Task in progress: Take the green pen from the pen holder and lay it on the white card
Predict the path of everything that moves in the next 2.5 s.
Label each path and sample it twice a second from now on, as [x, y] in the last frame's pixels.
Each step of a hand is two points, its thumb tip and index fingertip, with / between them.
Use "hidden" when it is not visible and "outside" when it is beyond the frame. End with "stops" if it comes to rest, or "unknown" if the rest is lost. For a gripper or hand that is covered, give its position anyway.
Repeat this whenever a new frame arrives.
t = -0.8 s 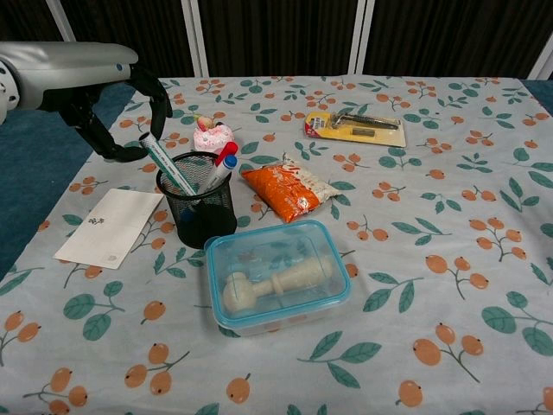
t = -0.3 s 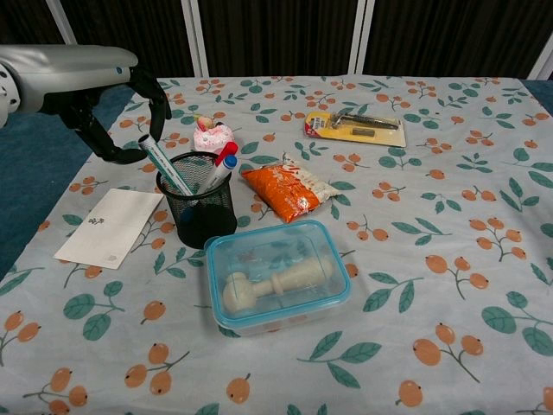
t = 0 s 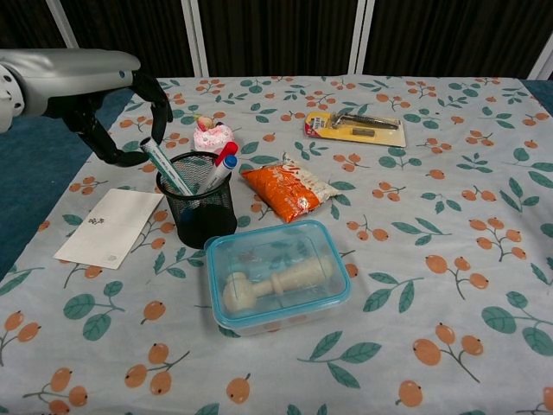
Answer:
green and white marker with black cap: [178, 180] [179, 177] [147, 93] [96, 132] [88, 186] [80, 226]
red and white marker: [210, 180] [210, 180] [206, 166] [208, 180] stops
black and silver robot hand: [147, 157]/[156, 143] [149, 155]/[158, 140] [102, 61]/[112, 40] [54, 104]/[63, 87] [45, 132]/[71, 90] outside

